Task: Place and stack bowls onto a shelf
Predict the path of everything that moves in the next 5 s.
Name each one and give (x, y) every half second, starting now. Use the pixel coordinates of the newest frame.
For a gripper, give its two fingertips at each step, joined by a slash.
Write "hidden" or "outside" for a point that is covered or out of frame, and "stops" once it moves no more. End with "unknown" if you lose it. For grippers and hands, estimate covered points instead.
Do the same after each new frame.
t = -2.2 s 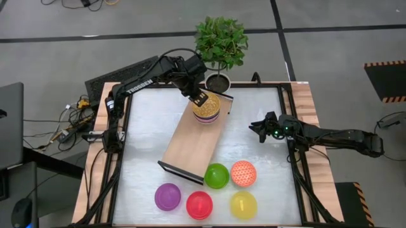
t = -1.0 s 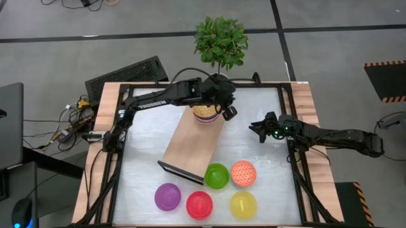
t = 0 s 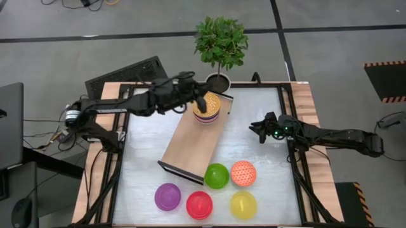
robot's left gripper: (215, 85)/(215, 85) (225, 92)/(225, 92) (220, 97)/(220, 97) (220, 101)/(220, 101) (224, 97)/(224, 97) (224, 99)/(224, 99) (205, 93)/(205, 93) (203, 104)/(203, 104) (197, 103)/(197, 103) (195, 105)/(195, 105) (212, 103)/(213, 104)

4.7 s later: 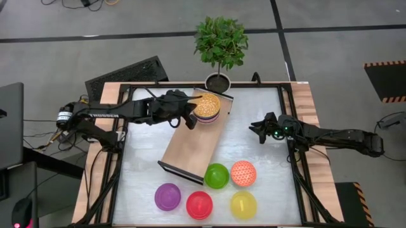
green bowl: (216, 176) (216, 176) (216, 176) (216, 176) (216, 176) (216, 176) (216, 176) (216, 176) (215, 175) (213, 172) (210, 168)
robot's left gripper: (198, 104)/(198, 104) (224, 118)/(224, 122) (252, 130)/(254, 138) (253, 148)/(253, 155) (247, 149)/(247, 155) (246, 154)/(247, 160) (246, 158)/(246, 164) (243, 159)/(244, 165) (241, 160)/(241, 166) (239, 162)/(239, 166) (239, 160)/(239, 160)

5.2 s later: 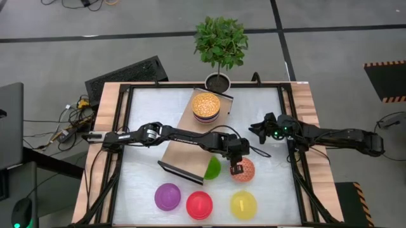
orange patterned bowl: (242, 170) (253, 156) (223, 104) (208, 98) (206, 101) stops
robot's left gripper: (242, 158)/(242, 158) (250, 145)/(250, 145) (217, 90)/(217, 90) (200, 83)/(200, 83) (200, 90)/(200, 90) (200, 93)/(200, 94) (199, 90)/(201, 93) (197, 92)/(201, 96) (195, 90)/(197, 92) (195, 90)/(195, 90) (196, 93)/(196, 93)

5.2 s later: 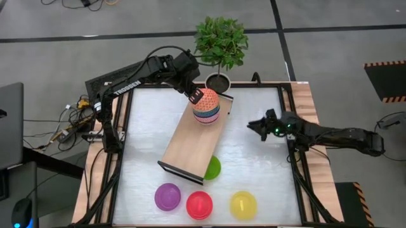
robot's right gripper: (247, 125)/(248, 122) (237, 112)/(237, 112) (218, 118)/(218, 118) (213, 123)/(213, 123) (214, 116)/(214, 116) (213, 120)/(214, 120) (216, 108)/(216, 108) (215, 107)/(215, 106) (215, 110)/(215, 110) stops

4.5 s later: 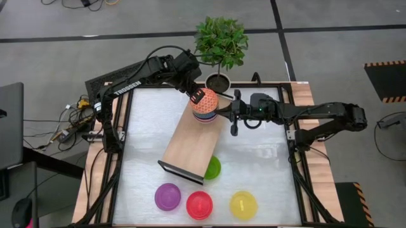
robot's left gripper: (198, 91)/(198, 91) (200, 91)/(200, 91) (200, 91)/(200, 91) (200, 90)/(200, 90) (201, 90)/(201, 90) (202, 89)/(202, 89) (202, 89)/(202, 89) (200, 91)/(200, 91) (202, 93)/(202, 93) (197, 76)/(197, 76) (197, 83)/(197, 83)

